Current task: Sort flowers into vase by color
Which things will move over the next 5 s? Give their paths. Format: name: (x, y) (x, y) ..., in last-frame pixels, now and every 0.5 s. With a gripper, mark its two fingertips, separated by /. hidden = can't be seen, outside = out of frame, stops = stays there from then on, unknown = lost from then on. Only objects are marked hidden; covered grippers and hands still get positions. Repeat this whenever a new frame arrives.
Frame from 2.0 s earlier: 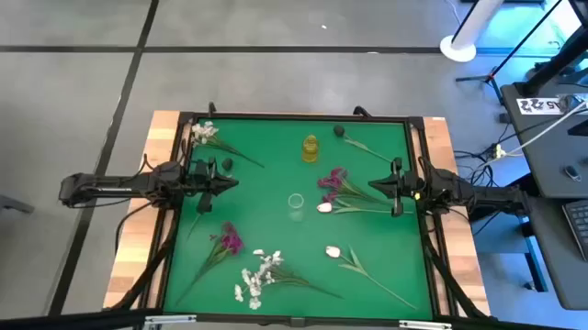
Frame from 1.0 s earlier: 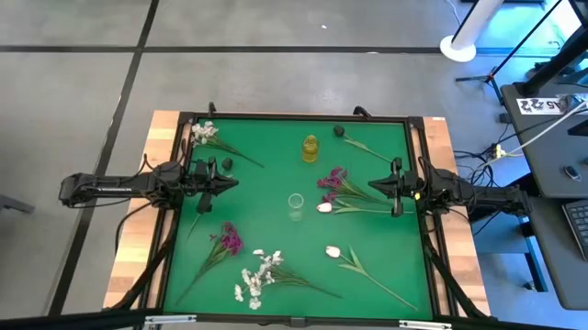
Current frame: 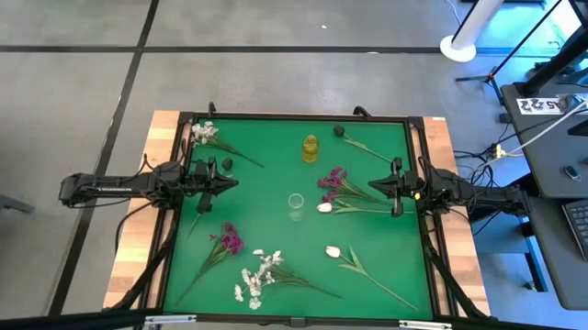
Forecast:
robot's right gripper: (369, 184)/(369, 184) (369, 184)/(369, 184) (369, 184)/(369, 184) (369, 184)/(369, 184) (369, 184)/(369, 184) (369, 184)/(369, 184) (369, 184)/(369, 184) (369, 184)/(369, 184) (370, 182)/(370, 182) (395, 174)/(395, 174) (371, 167)/(371, 167)

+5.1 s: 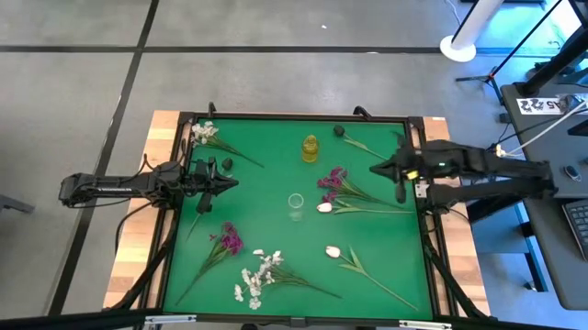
purple flower bunch: (345, 187) (345, 187) (345, 187) (345, 187) (345, 187) (345, 184) (352, 162) (360, 135) (346, 134) (323, 152) (301, 172)
robot's right gripper: (369, 170)/(369, 170) (367, 190)/(369, 182) (365, 200)/(367, 191) (362, 199)/(365, 191) (362, 201)/(366, 194) (364, 196)/(364, 195) (357, 179)/(357, 178) (359, 149)/(359, 148) (337, 157)/(337, 156) (310, 176)/(309, 176) (297, 190)/(297, 190)

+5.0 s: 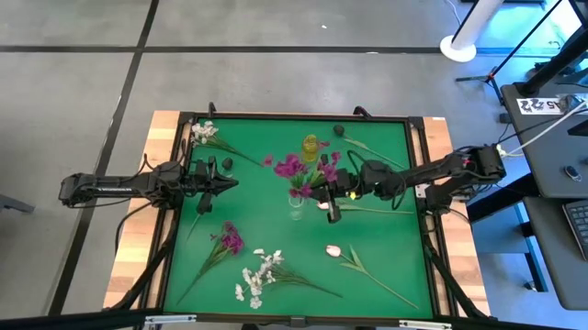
purple flower bunch: (301, 172) (294, 178) (292, 185) (293, 183) (295, 181) stops
robot's left gripper: (238, 184)/(238, 184) (238, 184)/(238, 184) (238, 184)/(238, 184) (238, 184)/(238, 184) (237, 182)/(237, 182) (237, 180)/(237, 180) (229, 178)/(229, 178) (217, 147)/(217, 147) (215, 170)/(215, 170) (204, 188)/(207, 191) (209, 190)/(214, 193)
robot's right gripper: (297, 190)/(297, 190) (291, 193)/(291, 192) (291, 197)/(290, 190) (297, 199)/(297, 186) (321, 190)/(323, 177) (340, 190)/(343, 177) (351, 194)/(355, 183) stops

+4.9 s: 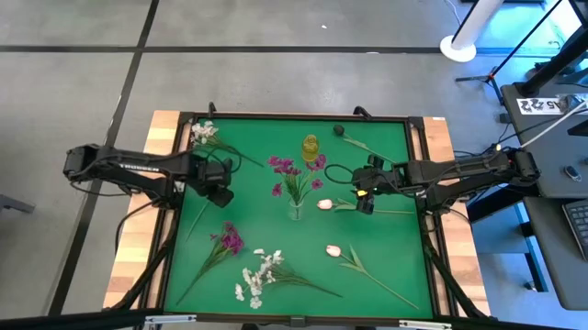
black tulip: (213, 191) (213, 191) (213, 189) (226, 168) (241, 158) (251, 166) (285, 203) (304, 192) (305, 185) (300, 181) (300, 183)
robot's left gripper: (212, 192)/(216, 196) (210, 192)/(215, 195) (210, 193)/(213, 195) (227, 181)/(227, 181) (238, 140)/(238, 140) (264, 187)/(264, 187) (292, 214)/(292, 214) (308, 191)/(308, 191) (306, 193)/(306, 193) (299, 189)/(299, 190) (296, 190)/(296, 191)
robot's right gripper: (351, 191)/(354, 179) (350, 190)/(353, 178) (349, 188)/(353, 176) (349, 188)/(353, 176) (353, 179)/(358, 168) stops

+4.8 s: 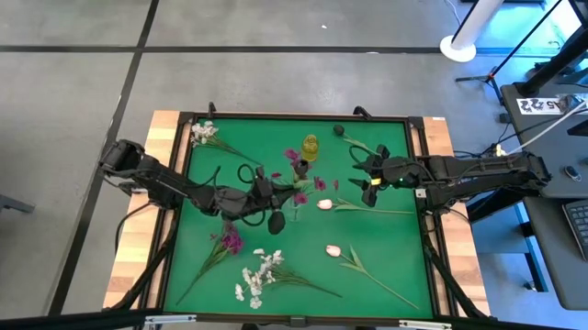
black tulip: (300, 181) (301, 187) (301, 193) stops
pink tulip: (354, 206) (354, 206) (354, 206) (354, 206) (354, 206) (354, 206) (354, 206) (354, 188) (355, 157) (355, 127) (336, 105)
robot's left gripper: (298, 189)/(298, 189) (293, 191)/(294, 193) (296, 193)/(299, 203) (274, 181)/(281, 197) (251, 178)/(259, 192) (243, 185)/(250, 197) stops
robot's right gripper: (349, 179)/(353, 167) (349, 179)/(353, 167) (349, 180)/(353, 168) (349, 180)/(353, 168) (356, 191)/(359, 179) (358, 211)/(360, 199) (359, 211)/(361, 202) (359, 205)/(359, 203) (362, 174)/(362, 174) (358, 133)/(358, 133) (332, 113)/(332, 113)

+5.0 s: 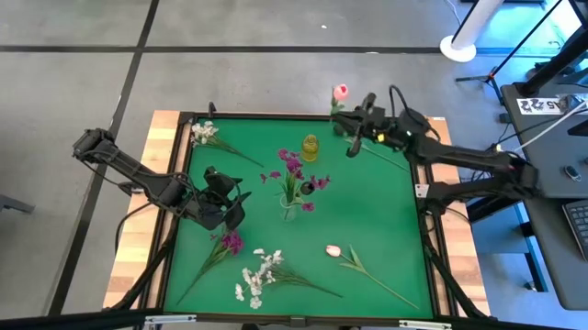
pink tulip: (336, 105) (325, 100) (315, 108) (314, 117) (314, 127) (313, 132) stops
robot's right gripper: (332, 113)/(332, 113) (320, 109)/(320, 109) (315, 118)/(315, 118) (311, 127)/(313, 119) (332, 137)/(336, 122) (360, 214)/(356, 200) (369, 261)/(368, 244) (358, 280)/(359, 264) (358, 273)/(361, 257) (358, 279)/(357, 265) (359, 282)/(359, 267)

